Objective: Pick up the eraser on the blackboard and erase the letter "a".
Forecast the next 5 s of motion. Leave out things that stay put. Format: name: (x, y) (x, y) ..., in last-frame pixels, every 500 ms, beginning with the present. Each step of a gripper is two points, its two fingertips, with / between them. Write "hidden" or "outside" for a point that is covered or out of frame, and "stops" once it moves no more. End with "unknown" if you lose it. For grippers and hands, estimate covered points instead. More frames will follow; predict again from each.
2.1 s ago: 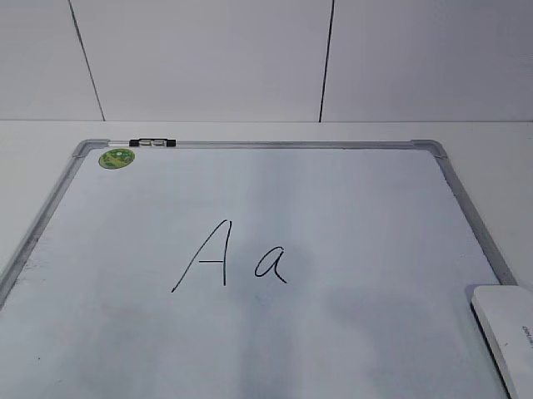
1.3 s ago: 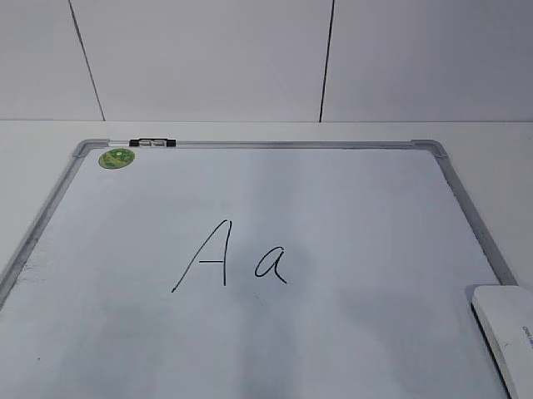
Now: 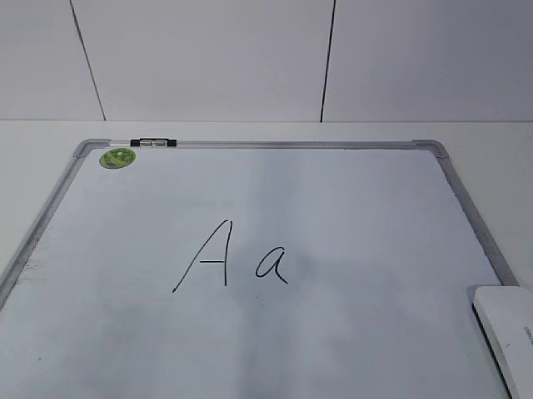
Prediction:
right gripper: outside outside outside outside outside outside (516, 345)/(531, 337) (509, 345)/(531, 337) (504, 336)/(531, 329) (503, 335)/(531, 327) (513, 340)/(531, 332)

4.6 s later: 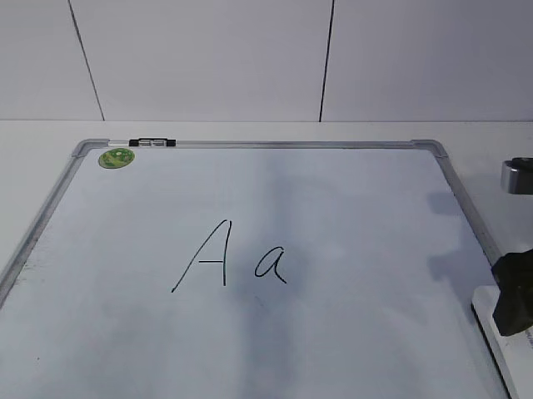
right gripper: (503, 335)/(531, 327) (514, 341)/(531, 334) (506, 347)/(531, 340) (498, 353)/(531, 347) (491, 357)/(531, 352) (490, 357)/(531, 352) (488, 357)/(531, 352) (491, 357)/(531, 352) stops

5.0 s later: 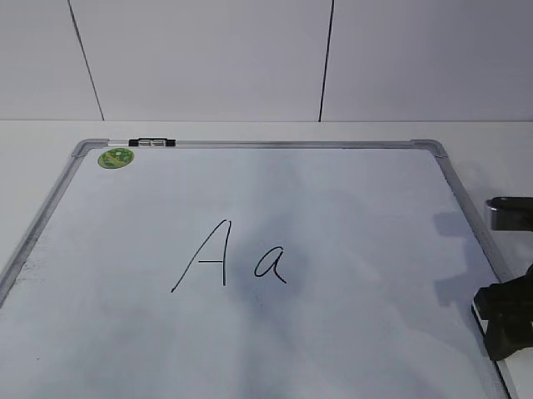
white rectangular eraser: (521, 345) (523, 331) (523, 317) (515, 321) (518, 324) (521, 321) (522, 316) (525, 315) stops
left gripper: outside outside outside outside outside outside outside (21, 251)/(14, 250) (20, 259)/(12, 258) (20, 263)/(10, 263) (20, 263)/(9, 263)
right gripper: (493, 360)/(531, 354) (496, 342)/(531, 336) (496, 327)/(531, 321) (486, 326)/(531, 320) (490, 331)/(531, 325) (492, 328)/(531, 321) (494, 323)/(531, 316) (499, 323)/(531, 315) stops

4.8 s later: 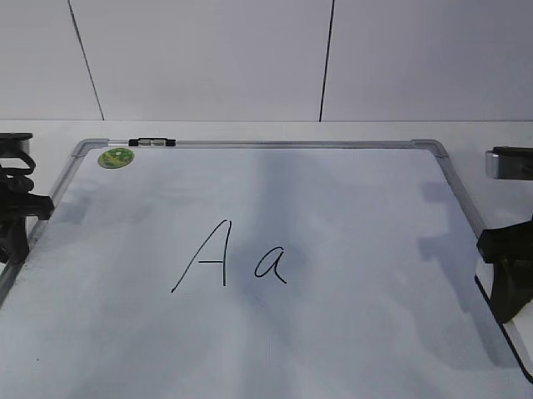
white rectangular eraser: (525, 315) (524, 310) (488, 261) (400, 228) (348, 233) (333, 248) (328, 256) (326, 259) (326, 259) (308, 270) (294, 281)
right gripper: (501, 323)/(531, 315) (499, 318)/(531, 310) (460, 267)/(524, 249) (372, 234)/(431, 214) (321, 240)/(376, 217) (306, 255)/(359, 232) (302, 264)/(354, 241) (301, 267)/(351, 244) (300, 267)/(351, 244) (283, 278)/(334, 250) (268, 291)/(319, 259)

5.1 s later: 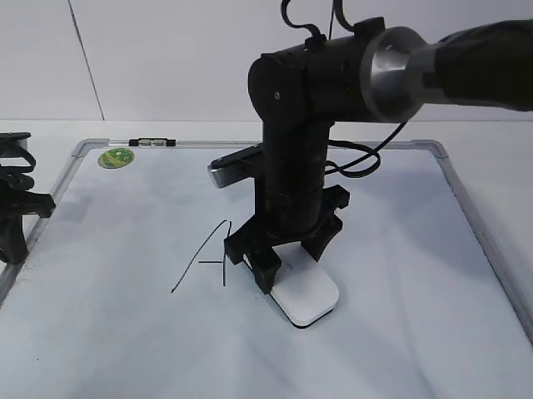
white rectangular eraser: (291, 283) (301, 276) (310, 268) (319, 261) (351, 200) (404, 125) (483, 102) (520, 124) (493, 170) (480, 198) (470, 216)
right gripper: (266, 293)/(316, 260) (275, 285)/(326, 256) (284, 277)/(336, 251) (293, 269)/(345, 246) (322, 208)/(379, 186) (369, 131)/(437, 111) (447, 106)/(506, 92) (484, 127)/(530, 117) (461, 171)/(525, 166) (450, 199)/(512, 197) (440, 216)/(500, 214)

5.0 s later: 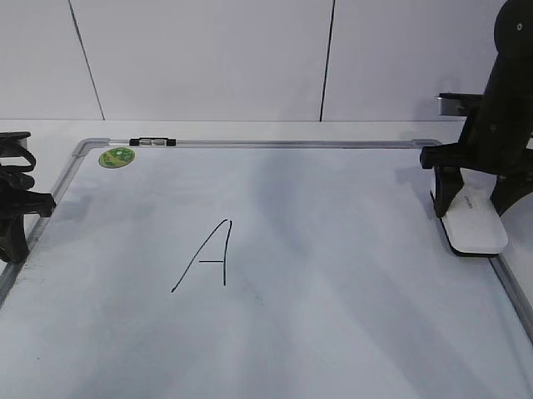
white rectangular eraser: (469, 217) (469, 217) (467, 220) (466, 224) (464, 226) (461, 226) (461, 226) (461, 226) (461, 226) (457, 226) (451, 227)
right gripper: (440, 217)/(499, 215) (440, 217)/(499, 215) (438, 221)/(497, 219) (437, 224)/(495, 222) (436, 227)/(493, 224) (434, 227)/(490, 224) (434, 227)/(490, 224) (434, 226)/(490, 224) (434, 226)/(490, 224) (430, 226)/(486, 225) (421, 224)/(481, 225)

